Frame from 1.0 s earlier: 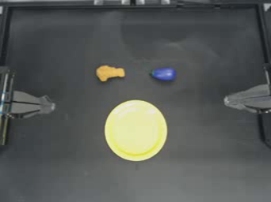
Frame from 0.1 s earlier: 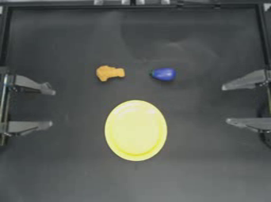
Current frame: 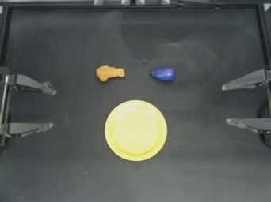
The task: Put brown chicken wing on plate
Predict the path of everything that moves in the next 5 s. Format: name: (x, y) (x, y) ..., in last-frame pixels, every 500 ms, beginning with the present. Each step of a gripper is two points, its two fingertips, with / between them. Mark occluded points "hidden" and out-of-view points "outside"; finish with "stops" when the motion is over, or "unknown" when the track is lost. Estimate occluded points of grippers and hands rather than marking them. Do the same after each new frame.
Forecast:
brown chicken wing: (110, 73) (110, 73) (110, 73) (110, 73) (110, 73) (110, 73) (111, 71) (113, 65) (125, 89) (133, 119) (137, 134)
robot's left gripper: (51, 86)/(46, 124) (57, 57)/(63, 89) (83, 49)/(88, 79) (101, 52)/(105, 79) (107, 55)/(111, 79) (107, 59)/(110, 82) (107, 61)/(110, 81) (111, 55)/(113, 75) (126, 76)/(124, 100) (136, 105)/(131, 130) (139, 117)/(134, 140)

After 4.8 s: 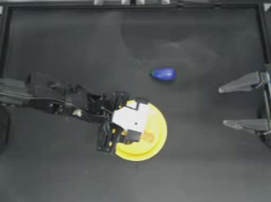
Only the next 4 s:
brown chicken wing: (138, 135) (137, 132) (137, 129) stops
robot's left gripper: (139, 115)/(134, 139) (138, 117)/(134, 140) (139, 117)/(134, 143) (139, 116)/(134, 142) (138, 98)/(133, 127) (122, 85)/(119, 117) (103, 77)/(103, 111) (89, 75)/(90, 108) (82, 73)/(84, 106)

